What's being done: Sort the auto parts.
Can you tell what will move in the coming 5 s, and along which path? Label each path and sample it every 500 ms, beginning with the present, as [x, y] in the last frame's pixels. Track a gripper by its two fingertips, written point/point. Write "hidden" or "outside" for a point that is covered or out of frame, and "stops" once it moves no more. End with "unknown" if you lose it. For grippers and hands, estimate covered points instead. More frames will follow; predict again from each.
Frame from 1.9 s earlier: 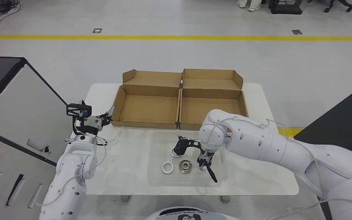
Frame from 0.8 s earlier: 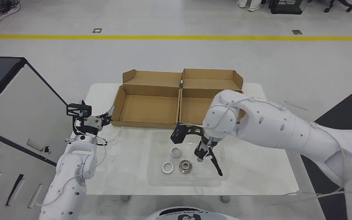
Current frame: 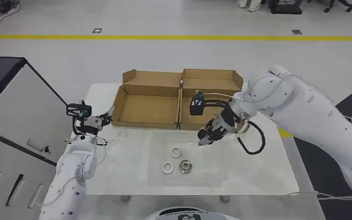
silver socket-head bolt: [199, 145] [197, 138] [200, 137] [201, 135] [213, 133] [223, 138] [245, 140] [271, 142] [239, 142] [251, 155] [264, 158]
robot's right gripper: [201, 143]/[201, 142] [199, 137]/[198, 136] [200, 137]/[199, 136] [202, 135]/[202, 135] [215, 130]/[215, 130] [226, 138]/[224, 138] [226, 139]/[225, 138] [277, 140]/[275, 139] [231, 141]/[230, 140] [253, 154]/[252, 153] [263, 156]/[262, 155]

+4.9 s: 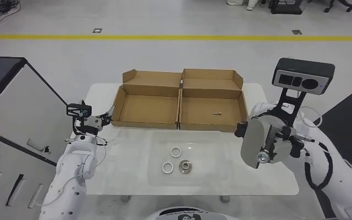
silver socket-head bolt: [263, 157] [269, 158] [266, 159] [262, 160] [253, 155] [249, 151] [249, 151] [239, 99] [231, 67] [222, 70] [219, 76]
robot's right gripper: [263, 156]/[262, 155] [269, 157]/[267, 157] [295, 175]/[293, 174] [265, 167]/[263, 167] [252, 150]/[250, 149] [250, 151]/[249, 150] [250, 151]/[249, 150] [240, 100]/[239, 100] [232, 67]/[232, 67] [220, 66]/[221, 66] [221, 75]/[221, 75]

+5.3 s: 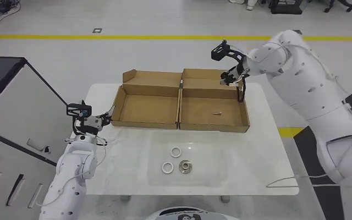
silver socket-head bolt: [222, 83] [222, 96] [220, 105] [221, 111] stops
robot's right gripper: [222, 82]/[222, 82] [220, 96]/[221, 96] [220, 105]/[220, 105] [223, 110]/[223, 110] [223, 113]/[223, 113] [218, 115]/[227, 111] [209, 106]/[230, 95] [202, 99]/[220, 83] [230, 114]/[228, 97] [280, 117]/[254, 103] [279, 117]/[253, 103]

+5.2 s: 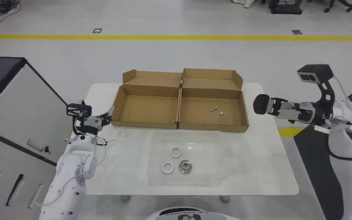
robot's left gripper: [81, 103]/[117, 107] [88, 96]/[124, 108] [108, 95]/[140, 119] [141, 99]/[163, 130] [145, 101]/[166, 133] [155, 109]/[173, 144] [177, 123]/[184, 160] [180, 131]/[184, 168] [184, 137]/[186, 173] [186, 144]/[187, 171] [184, 151]/[184, 173]

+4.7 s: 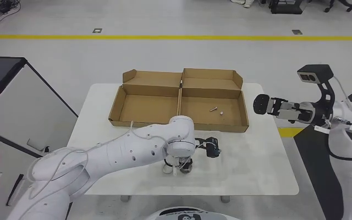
round metal flange: [185, 167] [185, 167] [185, 167] [185, 167] [185, 167] [186, 166] [188, 162] [193, 155] [198, 146] [182, 130] [166, 114]
robot's left gripper: [186, 147]/[186, 173] [183, 153]/[184, 174] [184, 157]/[184, 175] [185, 157]/[184, 175] [185, 158]/[185, 174] [185, 161]/[185, 172] [188, 160]/[188, 165] [191, 150]/[191, 156] [197, 143]/[198, 149] [190, 133]/[190, 138] [170, 112]/[168, 117]

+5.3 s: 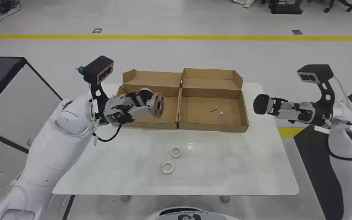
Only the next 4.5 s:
round metal flange: [156, 105] [145, 105] [133, 105] [133, 109] [142, 116] [131, 120] [108, 121] [126, 132] [101, 129] [93, 127]
robot's left gripper: [158, 102]/[154, 107] [158, 102]/[155, 108] [144, 106]/[137, 111] [118, 96]/[108, 102] [126, 103]/[118, 109] [142, 117]/[135, 124] [103, 113]/[92, 121] [138, 128]/[130, 136] [101, 120]/[88, 128] [100, 120]/[88, 128]

